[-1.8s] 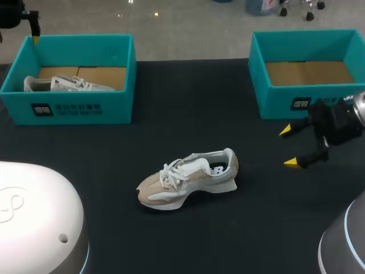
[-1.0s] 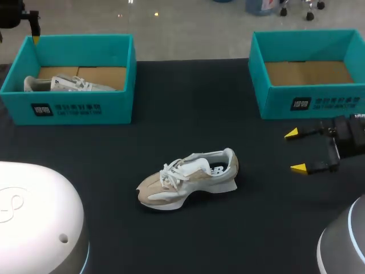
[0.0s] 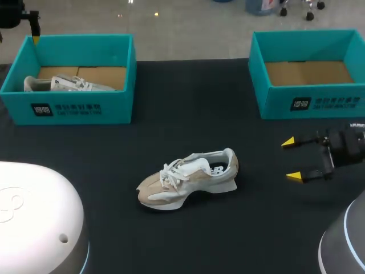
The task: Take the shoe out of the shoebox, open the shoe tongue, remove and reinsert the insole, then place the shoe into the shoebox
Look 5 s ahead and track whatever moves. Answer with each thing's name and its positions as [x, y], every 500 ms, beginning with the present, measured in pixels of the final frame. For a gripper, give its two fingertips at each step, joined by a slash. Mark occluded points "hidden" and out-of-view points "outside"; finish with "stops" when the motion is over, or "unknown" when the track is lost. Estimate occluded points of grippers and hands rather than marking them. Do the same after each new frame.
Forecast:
beige and white sneaker: [188, 179] [188, 179] [188, 179] [188, 179] [187, 179] [187, 179] [187, 179] [187, 179] [187, 176] [199, 176] [201, 179]
blue and black insole: [188, 183] [188, 183] [188, 183] [188, 183] [187, 183] [187, 183] [187, 183] [187, 183] [187, 180] [199, 179] [202, 181]
right gripper: [281, 146]/[286, 175] [267, 145]/[272, 174] [253, 145]/[259, 174] [240, 145]/[246, 173] [231, 147]/[237, 176] [224, 150]/[230, 178] [221, 154]/[226, 181] [217, 158]/[222, 183] [217, 159]/[221, 182] [229, 159]/[233, 183] [234, 166]/[236, 190]

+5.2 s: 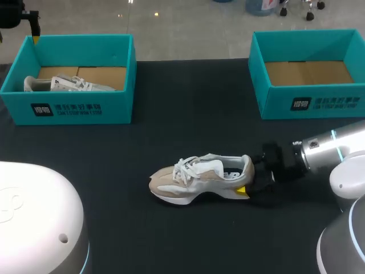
left gripper: [1, 51]/[36, 45] [1, 51]/[36, 45] [6, 52]/[41, 46] [20, 59]/[51, 47] [35, 65]/[60, 48] [61, 67]/[75, 48] [80, 67]/[82, 49] [85, 70]/[84, 52] [107, 82]/[95, 67] [133, 97]/[107, 84] [158, 119]/[128, 106]

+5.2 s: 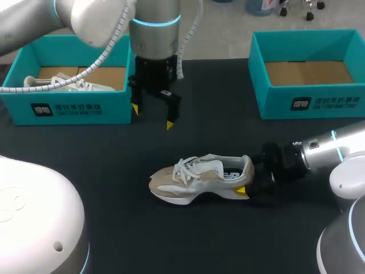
left gripper: [167, 130]/[138, 115] [189, 150]/[161, 130] [190, 151]/[162, 131] [201, 156]/[168, 143] [218, 165]/[183, 156] [231, 173]/[196, 167] [230, 175]/[197, 169] [221, 173]/[191, 169] [206, 168]/[190, 167] [193, 164]/[183, 164] [180, 161]/[175, 161]

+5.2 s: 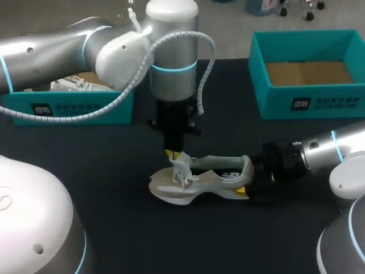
left gripper: [175, 160]/[172, 160] [167, 169]/[165, 168] [170, 175]/[162, 173] [179, 175]/[162, 169] [190, 167]/[165, 155] [200, 162]/[175, 146] [209, 162]/[197, 145] [217, 163]/[215, 146] [222, 166]/[220, 149] [225, 169]/[223, 153] [222, 177]/[220, 160]

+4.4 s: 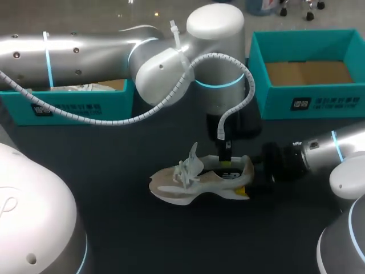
blue and black insole: [202, 182] [202, 182] [202, 182] [202, 182] [202, 182] [202, 180] [203, 176] [205, 172] [211, 167] [214, 166] [216, 167]
left gripper: [226, 168]/[223, 152] [223, 175]/[221, 159] [220, 183]/[218, 166] [221, 184]/[219, 170] [222, 186]/[220, 175] [220, 182]/[219, 173] [216, 175]/[216, 168] [215, 168]/[216, 163] [225, 160]/[227, 155] [229, 159]/[231, 152] [226, 172]/[229, 151]

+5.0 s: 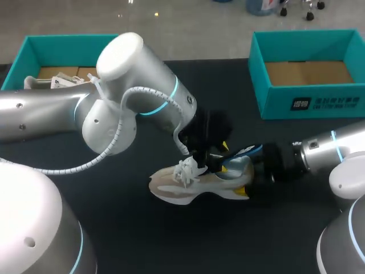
blue and black insole: [216, 167] [216, 167] [218, 165] [220, 163] [224, 156] [226, 149] [225, 148] [233, 139] [250, 120] [246, 119] [238, 122]
left gripper: [226, 172]/[229, 151] [228, 170]/[228, 159] [229, 165]/[230, 158] [230, 160]/[231, 155] [232, 150]/[233, 147] [231, 142]/[232, 139] [229, 140]/[230, 137] [234, 132]/[235, 129] [247, 113]/[249, 110] [242, 110]/[244, 107] [233, 111]/[234, 108]

